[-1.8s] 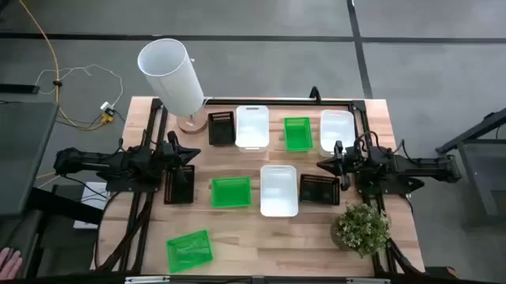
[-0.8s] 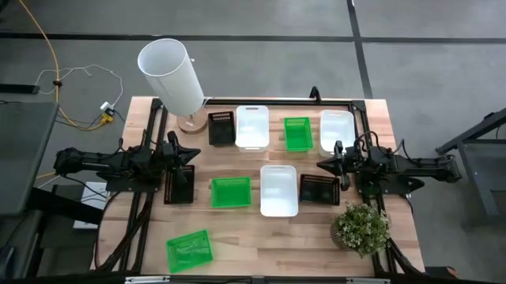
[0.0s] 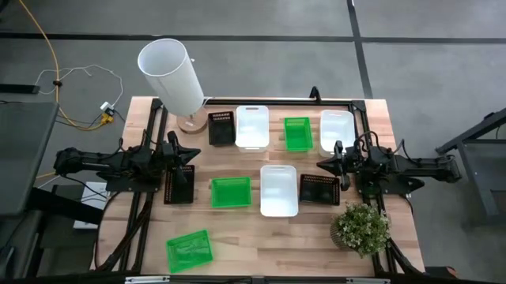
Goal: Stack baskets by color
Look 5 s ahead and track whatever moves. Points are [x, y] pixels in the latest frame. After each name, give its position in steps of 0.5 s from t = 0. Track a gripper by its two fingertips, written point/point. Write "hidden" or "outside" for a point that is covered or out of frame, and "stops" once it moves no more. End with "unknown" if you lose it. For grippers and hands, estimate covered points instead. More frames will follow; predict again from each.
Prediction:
robot's left gripper: [201, 151]/[201, 151] [201, 151]/[201, 151] [201, 151]/[201, 151] [201, 151]/[201, 151] [201, 151]/[201, 151] [190, 155]/[189, 157] [204, 171]/[201, 184] [200, 187]/[195, 200] [208, 170]/[209, 183] [224, 148]/[225, 160] [224, 138]/[225, 149]

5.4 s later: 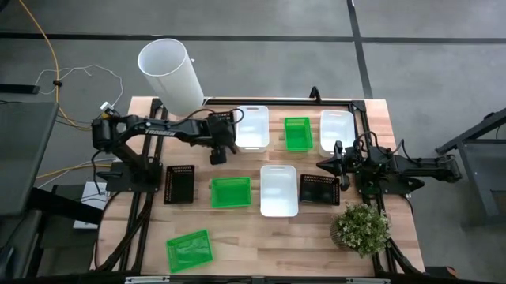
black plastic basket: [221, 128] [221, 128] [217, 125] [218, 126] [202, 149] [183, 173] [178, 182] [175, 180] [178, 182] [181, 184] [182, 186]
robot's left gripper: [222, 136]/[224, 147] [223, 137]/[224, 146] [220, 142]/[220, 142] [223, 144]/[223, 144] [210, 175]/[210, 175] [184, 201]/[184, 201] [178, 200]/[178, 200] [179, 201]/[179, 202] [178, 200]/[178, 200] [181, 204]/[181, 204] [180, 200]/[180, 209]

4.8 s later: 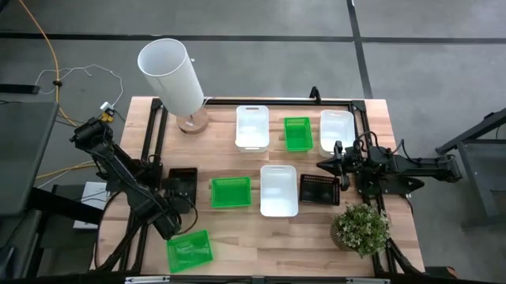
robot's left gripper: [181, 203]/[180, 207] [185, 199]/[184, 213] [208, 171]/[208, 187] [204, 160]/[203, 175] [201, 152]/[202, 164] [200, 160]/[200, 160] stops
robot's right gripper: [316, 165]/[316, 165] [316, 165]/[316, 165] [316, 165]/[316, 165] [316, 165]/[316, 165] [316, 165]/[316, 165] [316, 165]/[316, 165] [316, 163]/[316, 163] [316, 162]/[316, 159] [316, 163]/[317, 151] [331, 144]/[332, 130] [323, 138]/[325, 123]

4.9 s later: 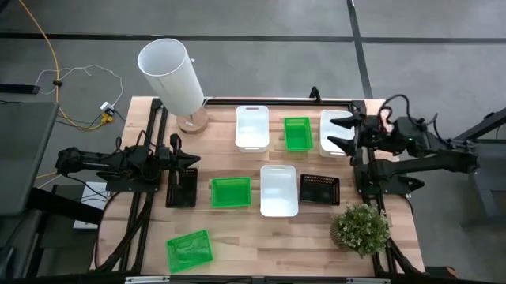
black plastic basket: [319, 189] [319, 189] [319, 189] [319, 189] [319, 189] [319, 189] [319, 187] [300, 175] [281, 163] [254, 147] [246, 140]
robot's right gripper: [326, 137]/[329, 122] [322, 164]/[327, 154] [337, 180]/[348, 173] [334, 186]/[346, 178] [319, 184]/[324, 171] [322, 185]/[325, 172] [326, 177]/[326, 176] [331, 170]/[331, 170] [302, 153]/[302, 153] [264, 137]/[264, 137] [257, 136]/[257, 136]

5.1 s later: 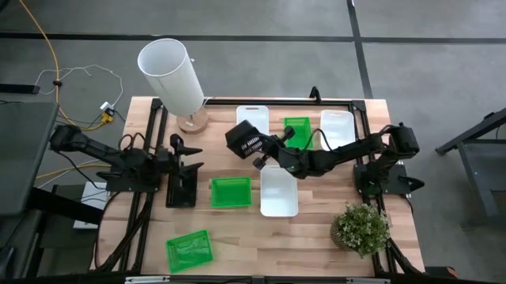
black plastic basket: [245, 140] [247, 134] [245, 136] [242, 137] [242, 137] [243, 138] [241, 141] [229, 140] [215, 142] [205, 150] [198, 154]
robot's left gripper: [202, 151]/[204, 163] [221, 146]/[226, 158] [223, 143]/[230, 153] [228, 144]/[235, 154] [228, 143]/[233, 148] [230, 146]/[231, 146] [231, 146]/[231, 146] [217, 140]/[217, 140] [193, 140]/[193, 140] [188, 153]/[188, 153] [188, 151]/[188, 151]
robot's right gripper: [258, 134]/[258, 134] [260, 131]/[260, 131] [256, 133]/[256, 133] [253, 135]/[253, 135] [253, 136]/[253, 136] [254, 136]/[254, 135] [250, 141]/[262, 133] [252, 151]/[265, 139] [262, 155]/[274, 143] [291, 149]/[302, 138] [309, 149]/[318, 137]

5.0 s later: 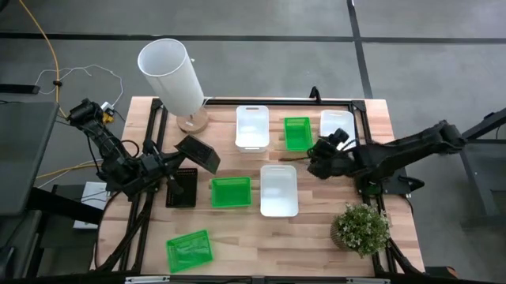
black plastic basket: [198, 154] [198, 156] [196, 155] [195, 159] [193, 163] [189, 166] [181, 181] [181, 188] [182, 189] stops
robot's left gripper: [188, 151]/[188, 151] [188, 152]/[188, 152] [185, 150]/[185, 150] [205, 129]/[205, 129] [204, 141]/[204, 141] [175, 168]/[175, 168] [167, 181]/[167, 181] [168, 188]/[168, 188] [169, 192]/[169, 192] [168, 191]/[170, 193] [170, 186]/[177, 190]
robot's right gripper: [309, 149]/[318, 137] [296, 161]/[296, 146] [288, 159]/[290, 145] stops

